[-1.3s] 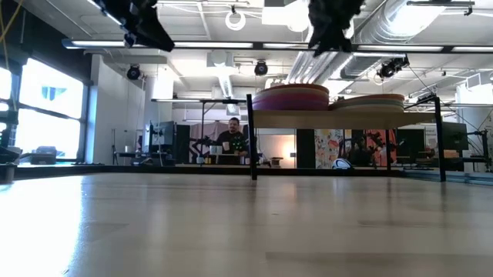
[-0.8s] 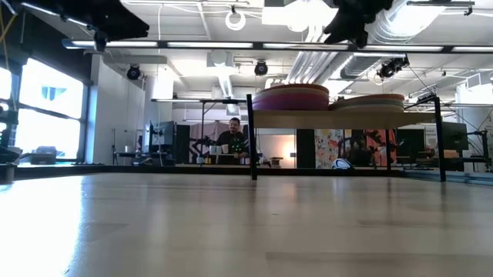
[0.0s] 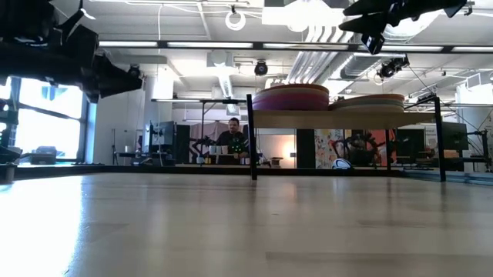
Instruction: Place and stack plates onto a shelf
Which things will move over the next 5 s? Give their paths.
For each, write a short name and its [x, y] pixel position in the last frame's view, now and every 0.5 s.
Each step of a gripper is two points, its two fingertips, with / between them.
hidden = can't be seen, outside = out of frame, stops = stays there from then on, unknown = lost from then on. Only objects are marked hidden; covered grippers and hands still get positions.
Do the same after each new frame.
robot's left gripper: [142, 86]/[143, 83] [140, 95]/[142, 92] [140, 102]/[141, 99] [138, 106]/[139, 103] [138, 106]/[139, 104] [138, 105]/[139, 104] [138, 93]/[138, 91] [135, 74]/[133, 70] [129, 66]/[125, 62] stops
robot's right gripper: [343, 14]/[340, 26] [353, 15]/[349, 26] [343, 49]/[341, 58] [354, 98]/[352, 105] [368, 111]/[364, 119] [376, 118]/[373, 126] [377, 115]/[373, 124] [386, 63]/[380, 74] [393, 46]/[385, 57] stops

